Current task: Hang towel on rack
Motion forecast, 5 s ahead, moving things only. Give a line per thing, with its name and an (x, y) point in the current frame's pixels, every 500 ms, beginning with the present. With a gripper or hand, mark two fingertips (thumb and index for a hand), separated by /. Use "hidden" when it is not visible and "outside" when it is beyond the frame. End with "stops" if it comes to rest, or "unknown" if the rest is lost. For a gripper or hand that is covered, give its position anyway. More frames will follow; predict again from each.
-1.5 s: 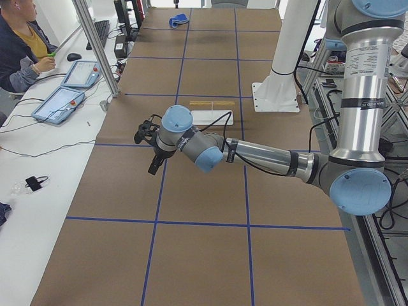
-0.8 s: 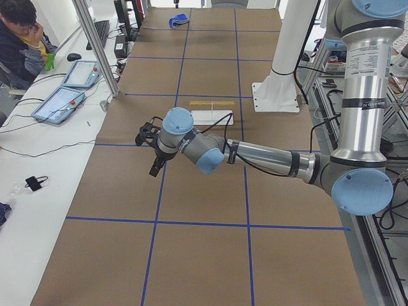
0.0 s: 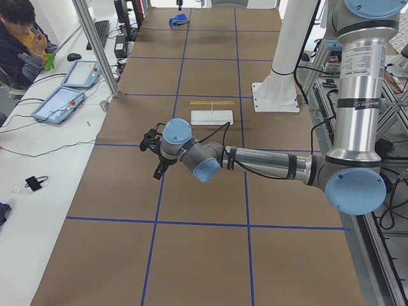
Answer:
blue towel: (178, 20) (178, 20) (178, 20) (178, 21) (178, 21) (177, 22) (176, 25) (175, 30) (173, 34) (173, 42) (173, 50)
hand on the left: (41, 38)/(40, 34) (38, 38)/(40, 37) (35, 39)/(39, 40) (36, 43)/(41, 43) (38, 47)/(44, 47) (41, 50)/(47, 51) (40, 51)/(46, 51) (38, 50)/(44, 51) (36, 49)/(41, 51) (33, 47)/(38, 48) (30, 45)/(34, 45)
hand on the right: (44, 39)/(43, 34) (42, 41)/(40, 40) (40, 43)/(37, 45) (41, 44)/(39, 47) (43, 45)/(41, 48) (44, 45)/(43, 50) (43, 46)/(42, 50) (42, 46)/(41, 50) (41, 46)/(40, 50) (38, 43)/(36, 47) (36, 40)/(33, 44)
robot's left gripper: (159, 175)/(169, 158) (159, 178)/(170, 161) (159, 177)/(170, 160) (158, 175)/(168, 158) (157, 174)/(168, 157) (157, 174)/(168, 157) (155, 167)/(164, 149) (153, 143)/(157, 124) (160, 113)/(158, 95) (170, 91)/(161, 77) (178, 81)/(166, 69)
robot's right gripper: (179, 11)/(177, 6) (180, 17)/(176, 11) (179, 21)/(173, 15) (179, 25)/(172, 19) (177, 25)/(172, 20) (174, 22)/(173, 22) (165, 11)/(165, 11) (168, 15)/(168, 15) (172, 30)/(173, 30) (175, 43)/(176, 43) (175, 50)/(176, 50)

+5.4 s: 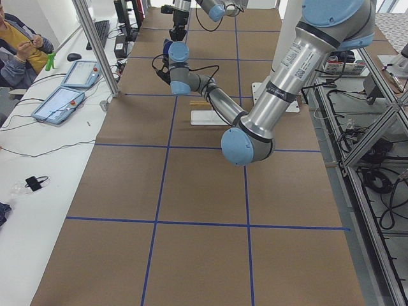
blue towel: (173, 56) (173, 56) (174, 56) (174, 56) (175, 57) (176, 67) (176, 72) (176, 76) (164, 81) (152, 86) (140, 90)
robot's left gripper: (181, 78)/(168, 67) (182, 75)/(169, 64) (184, 74)/(172, 64) (180, 70)/(177, 67) (178, 66)/(178, 66) (173, 61)/(173, 61) (174, 57)/(174, 57) (176, 66)/(177, 66) (173, 70)/(173, 70) (155, 74)/(155, 73) (130, 82)/(130, 82)
robot's right gripper: (174, 50)/(174, 50) (175, 50)/(175, 50) (175, 51)/(176, 51) (176, 50)/(177, 50) (176, 50)/(179, 50) (178, 47)/(185, 47) (179, 46)/(186, 45) (179, 42)/(185, 41) (177, 39)/(182, 38) (174, 37)/(179, 36) (172, 34)/(177, 33)

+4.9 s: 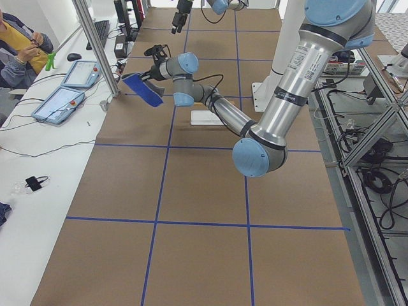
blue towel: (143, 89) (130, 92) (145, 83) (165, 78) (187, 78) (208, 78) (214, 92) (213, 98) (211, 101) (209, 104) (209, 106)
robot's left gripper: (137, 79)/(137, 78) (125, 80)/(126, 80) (144, 65)/(144, 65) (166, 70)/(166, 70) (185, 58)/(185, 58) (209, 66)/(209, 66) (214, 82)/(214, 82) (215, 94)/(216, 93) (210, 100)/(210, 100) (208, 106)/(208, 105) (206, 110)/(206, 109)
robot's right gripper: (172, 34)/(177, 33) (171, 33)/(176, 32) (173, 31)/(178, 30) (174, 30)/(178, 29) (175, 29)/(179, 28) (176, 30)/(180, 29) (176, 31)/(180, 29) (177, 32)/(181, 30) (178, 28)/(183, 25) (183, 25)/(187, 21) (184, 25)/(187, 20)

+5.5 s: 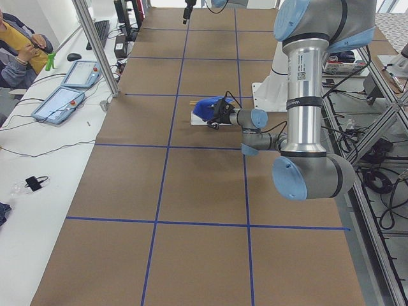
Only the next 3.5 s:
robot's left gripper: (202, 120)/(207, 108) (186, 126)/(191, 111) (141, 149)/(148, 133) (124, 171)/(134, 157) (140, 182)/(148, 164) (150, 187)/(157, 168) (159, 193)/(165, 173) (156, 191)/(163, 172)
robot's right gripper: (184, 24)/(187, 20) (183, 25)/(187, 20) (183, 24)/(186, 18) (182, 20)/(184, 15) (182, 15)/(183, 10) stops

